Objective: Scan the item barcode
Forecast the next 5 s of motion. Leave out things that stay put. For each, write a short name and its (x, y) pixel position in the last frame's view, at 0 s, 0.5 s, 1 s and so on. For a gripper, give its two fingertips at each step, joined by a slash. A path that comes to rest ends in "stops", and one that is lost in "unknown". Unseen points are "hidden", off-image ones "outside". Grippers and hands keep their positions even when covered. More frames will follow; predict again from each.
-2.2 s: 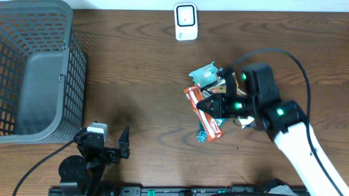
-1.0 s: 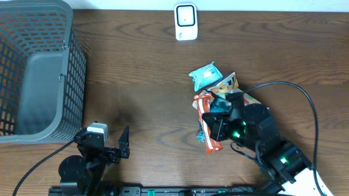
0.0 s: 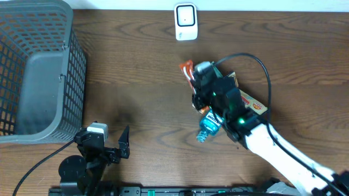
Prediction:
red snack bar: (193, 83) (177, 50) (172, 12) (176, 8) (176, 14) hidden (260, 50) (260, 50) (260, 50) (273, 51) (305, 52)
robot's right gripper: (191, 79)/(191, 79) (179, 47)/(179, 47) (175, 10)/(175, 10) (177, 5)/(177, 5) (177, 15)/(177, 15) (203, 10)/(203, 10) (292, 26)/(292, 26) (278, 42)/(303, 38) (243, 45)/(265, 42) (264, 49)/(264, 49) (322, 49)/(322, 49)

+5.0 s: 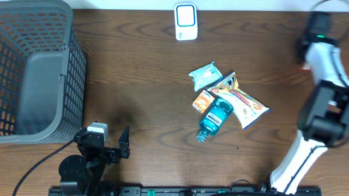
red snack bar: (305, 52) (348, 95) hidden (348, 118) hidden (348, 118) stops
white and yellow snack bag: (240, 100) (240, 100) (240, 100) (240, 100) (240, 100) (240, 100) (239, 102) (234, 105) (228, 96) (224, 90) (223, 89)
blue Listerine bottle: (215, 119) (215, 119) (215, 119) (215, 119) (215, 119) (215, 119) (215, 119) (209, 121) (203, 124) stops
robot's right gripper: (322, 49)/(322, 49) outside outside (305, 4)/(325, 5) (228, 64)/(248, 58) (222, 92)/(241, 79) (226, 99)/(237, 92) (231, 97)/(231, 97) (220, 85)/(220, 85) stops

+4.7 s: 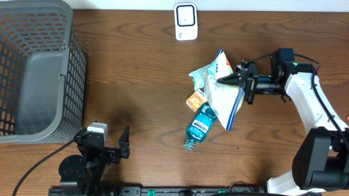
white and yellow snack bag: (223, 90) (222, 89) (222, 88) (221, 87) (203, 71) (184, 54) (177, 30) (177, 14) (179, 13) (221, 20) (299, 54)
robot's right gripper: (218, 82)/(218, 84) (218, 83)/(218, 83) (218, 83)/(218, 83) (223, 82)/(223, 82) (211, 67)/(211, 67) (181, 48)/(181, 48) (179, 21)/(179, 20) outside (175, 2)/(175, 2) (208, 7)/(208, 7) (317, 33)/(317, 33)

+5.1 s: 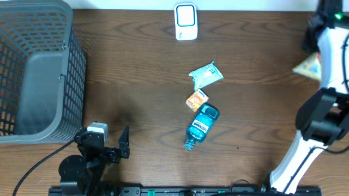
white and yellow snack bag: (316, 63) (332, 82) (336, 83) stops
teal wipes packet: (206, 76) (206, 76) (206, 76) (206, 76) (205, 76) (204, 77) (193, 80) (183, 73) (178, 70) (182, 88) (188, 117)
robot's right gripper: (326, 49)/(326, 49) (343, 71)/outside (339, 28)/outside (236, 26)/(259, 36) (187, 72)/(211, 63) (200, 78)/(202, 77) (188, 84)/(188, 84) (189, 72)/(189, 72) (178, 71)/(178, 71) (186, 81)/(186, 81) (193, 129)/(193, 129)

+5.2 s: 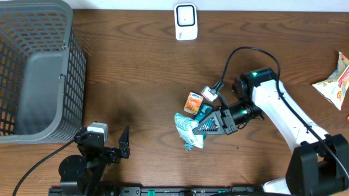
white and yellow snack bag: (336, 83) (336, 83) (336, 83) (336, 83) (336, 83) (336, 83) (336, 83) (336, 83) (336, 85) (336, 88) (337, 93)
teal wipes packet: (189, 130) (186, 122) (184, 100) (174, 59) (178, 19) (179, 5) (189, 8) (219, 4) (273, 38) (319, 66) (332, 72)
robot's right gripper: (194, 131)/(194, 131) (192, 128)/(192, 128) (185, 105)/(185, 105) (170, 72)/(170, 72) (177, 28)/(177, 28) (177, 7)/(177, 7) (183, 12)/(183, 12) (219, 11)/(219, 11) (320, 32)/(320, 32) (322, 64)/(322, 64) (324, 35)/outside

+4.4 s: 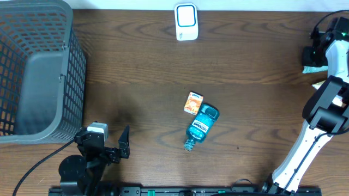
white and yellow snack bag: (336, 87) (337, 92) (338, 96) stops
teal wipes packet: (316, 64) (329, 71) (339, 76) stops
orange tissue pack: (194, 103) (194, 103) (194, 103) (194, 103) (194, 103) (194, 104) (187, 103) (175, 100) (171, 98) (171, 95) (179, 99)
robot's right gripper: (313, 61)/(313, 61) (325, 52)/outside (276, 7)/(295, 22) (172, 73)/(194, 76) (178, 101)/(189, 101) (189, 98)/(197, 98) (185, 95)/(185, 95) (169, 97)/(169, 97) (166, 94)/(166, 94) (169, 89)/(169, 89) (182, 96)/(182, 96)

